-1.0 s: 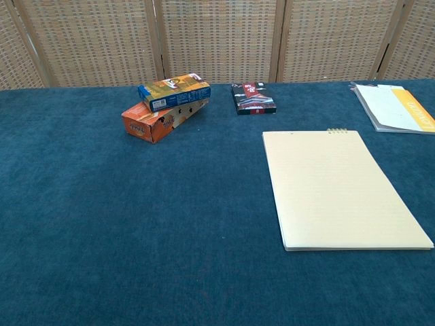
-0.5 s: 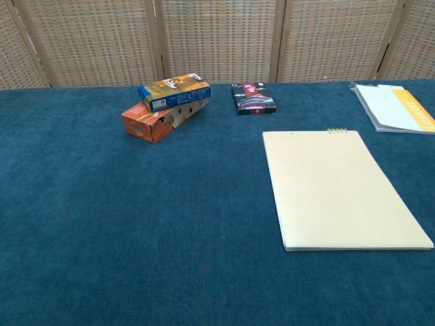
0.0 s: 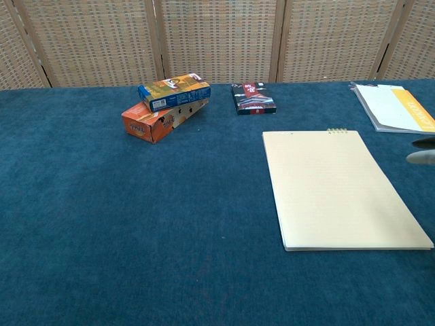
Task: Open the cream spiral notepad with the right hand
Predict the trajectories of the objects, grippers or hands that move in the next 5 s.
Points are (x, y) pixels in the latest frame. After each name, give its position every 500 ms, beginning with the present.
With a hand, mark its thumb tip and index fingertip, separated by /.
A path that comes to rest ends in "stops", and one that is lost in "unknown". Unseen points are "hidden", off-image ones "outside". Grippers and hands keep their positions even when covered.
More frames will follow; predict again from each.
cream spiral notepad: (336, 192) (336, 192) (336, 192) (336, 192) (334, 189) (329, 185) (326, 181) (323, 179) (322, 176) (321, 176) (317, 204)
five-fingered robot hand: (434, 219)/(406, 159) (425, 246)/(368, 185) (407, 255)/(351, 198) (399, 252)/(344, 196) (389, 246)/(338, 194) (371, 226)/(329, 179) (354, 206)/(315, 163) (337, 194)/(302, 159) (332, 186)/(310, 167) (326, 181)/(322, 173) (338, 186)/(332, 181)

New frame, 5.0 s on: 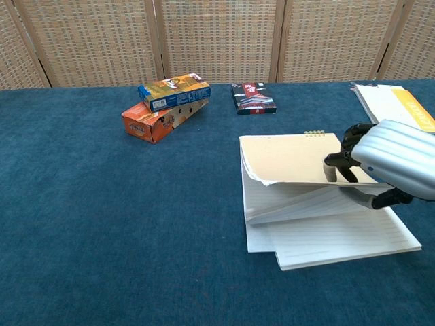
cream spiral notepad: (317, 204) (319, 249) (330, 264) (330, 256) (329, 220) (324, 197) (318, 187) (313, 182) (307, 182) (303, 211) (299, 214)
five-fingered robot hand: (338, 186)/(332, 181) (368, 228)/(351, 217) (408, 259)/(388, 246) (395, 227)/(382, 217) (362, 160)/(365, 138) (340, 117)/(349, 102) (330, 87)/(341, 76) (326, 68)/(336, 58) (312, 61)/(322, 52) (291, 42)/(301, 10) (288, 16)/(299, 0)

